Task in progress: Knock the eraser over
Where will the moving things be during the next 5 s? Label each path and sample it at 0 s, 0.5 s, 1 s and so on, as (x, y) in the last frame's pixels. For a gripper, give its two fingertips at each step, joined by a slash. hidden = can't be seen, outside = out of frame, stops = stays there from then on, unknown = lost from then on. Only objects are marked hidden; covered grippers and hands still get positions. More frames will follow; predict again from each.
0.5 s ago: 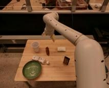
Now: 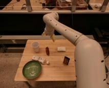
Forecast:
robot's right gripper: (53, 42)/(43, 37) (53, 42)/(43, 37) (53, 42)/(43, 37) (52, 46)/(46, 42) (57, 50)/(53, 48) (60, 52)/(57, 50) (64, 54)/(61, 52) (64, 55)/(61, 53) stops

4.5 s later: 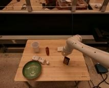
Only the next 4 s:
black rectangular eraser: (66, 61) (66, 61) (66, 61) (66, 61) (66, 61) (66, 61) (67, 61) (67, 63) (66, 71)
robot's right gripper: (64, 56)/(61, 53) (64, 56)/(61, 53) (64, 56)/(61, 53) (63, 56)/(61, 53) (63, 55)/(60, 52) (63, 55)/(61, 52) (62, 55)/(62, 54) (65, 58)/(65, 57) (68, 67)/(67, 66)

